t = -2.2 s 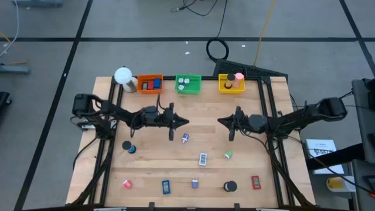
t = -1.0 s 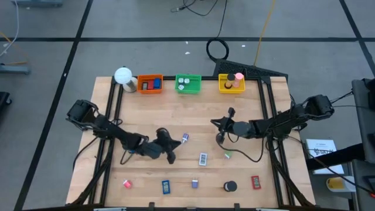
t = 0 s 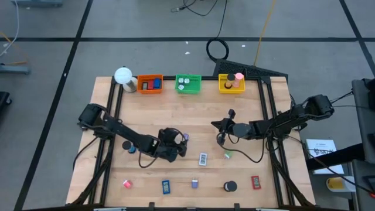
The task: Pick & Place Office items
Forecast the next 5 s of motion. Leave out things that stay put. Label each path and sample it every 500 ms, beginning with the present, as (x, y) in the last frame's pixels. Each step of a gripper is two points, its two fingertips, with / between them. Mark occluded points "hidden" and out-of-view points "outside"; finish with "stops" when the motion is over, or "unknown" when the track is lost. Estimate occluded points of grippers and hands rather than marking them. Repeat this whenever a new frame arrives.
purple plug charger: (185, 138) (186, 139) (187, 140) (188, 141) (190, 141) hidden hidden hidden (171, 118) hidden hidden
robot's left gripper: (180, 133)/(188, 139) (183, 134)/(191, 140) (185, 140)/(189, 144) (184, 136)/(190, 143) (189, 137)/(192, 141) (179, 140)/(182, 144) (174, 132)/(178, 135) (170, 122)/(175, 123) (168, 124)/(173, 125) (167, 125)/(174, 127) (165, 119)/(171, 123)
robot's right gripper: (211, 123)/(211, 123) (211, 127)/(211, 127) (210, 130)/(210, 130) (210, 133)/(210, 133) (210, 135)/(210, 134) (210, 135)/(210, 135) (210, 135)/(210, 135) (210, 136)/(210, 136) (210, 137)/(210, 136) (210, 138)/(210, 138) (211, 140)/(211, 139)

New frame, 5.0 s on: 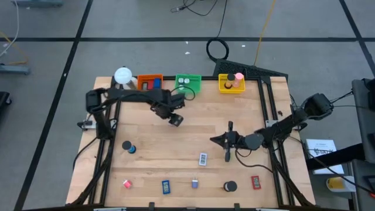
robot's left gripper: (165, 119)/(171, 123) (165, 129)/(167, 131) (173, 125)/(175, 129) (170, 116)/(174, 125) (172, 117)/(174, 125) (173, 121)/(174, 125) (177, 109)/(179, 113) (186, 86)/(190, 87) (183, 81)/(188, 82) (183, 85)/(188, 86) (183, 85)/(187, 86)
robot's right gripper: (211, 140)/(211, 139) (212, 144)/(212, 144) (212, 144)/(212, 144) (212, 144)/(212, 144) (212, 144)/(212, 144) (213, 146)/(213, 146) (210, 130)/(210, 130) (209, 120)/(209, 120) stops

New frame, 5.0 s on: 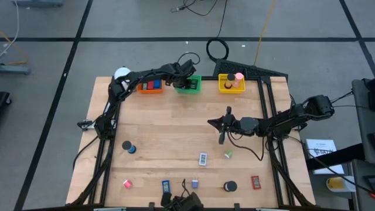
robot's left gripper: (183, 85)/(187, 86) (184, 87)/(189, 88) (183, 87)/(188, 88) (181, 87)/(188, 89) (182, 78)/(189, 82) (192, 101)/(192, 101) (195, 92)/(195, 93) (194, 89)/(194, 89) (192, 101)/(192, 102) (176, 109)/(176, 110) (171, 111)/(171, 111)
robot's right gripper: (208, 121)/(208, 121) (208, 121)/(208, 121) (208, 121)/(208, 121) (208, 121)/(208, 121) (208, 121)/(208, 121) (208, 123)/(208, 122) (208, 122)/(208, 122) (208, 122)/(208, 122) (208, 126)/(208, 126) (207, 130)/(207, 130) (209, 129)/(209, 129)

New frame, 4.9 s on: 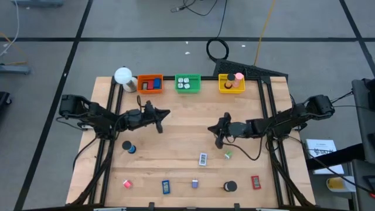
robot's right gripper: (208, 129)/(208, 129) (219, 130)/(219, 130) (235, 144)/(235, 144) (239, 159)/(239, 159) (218, 157)/(219, 156) (214, 155)/(213, 148) (212, 156)/(205, 148) (208, 162)/(199, 156) (201, 160)/(197, 156) (183, 129)/(184, 124) (179, 119)/(181, 114)

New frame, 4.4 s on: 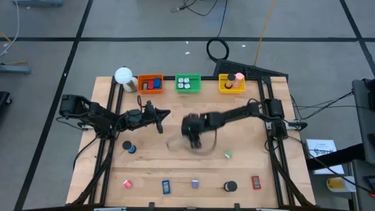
robot's left gripper: (171, 111)/(171, 112) (171, 111)/(171, 112) (171, 111)/(171, 111) (166, 98)/(166, 98) (170, 104)/(172, 107) (178, 108)/(181, 117) (179, 111)/(180, 119) (178, 113)/(179, 117) (163, 89)/(167, 92) (150, 79)/(155, 80) (149, 81)/(153, 81)
robot's right gripper: (187, 138)/(187, 132) (179, 119)/(181, 115) (177, 114)/(180, 106) (196, 102)/(196, 101) (201, 100)/(201, 99) stops

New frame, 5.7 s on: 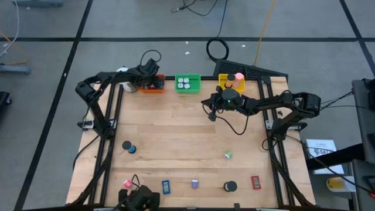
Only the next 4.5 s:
robot's left gripper: (150, 82)/(155, 82) (149, 80)/(156, 80) (161, 83)/(163, 84) (176, 104)/(176, 104) (174, 108)/(175, 108) (176, 110)/(176, 111) (179, 113)/(179, 113) stops
robot's right gripper: (201, 102)/(201, 102) (201, 101)/(201, 101) (201, 101)/(201, 101) (201, 101)/(201, 101) (203, 109)/(203, 109) (206, 124)/(206, 124) (219, 132)/(219, 132) (230, 157)/(230, 157) (234, 179)/(237, 178) (228, 186)/(241, 180)

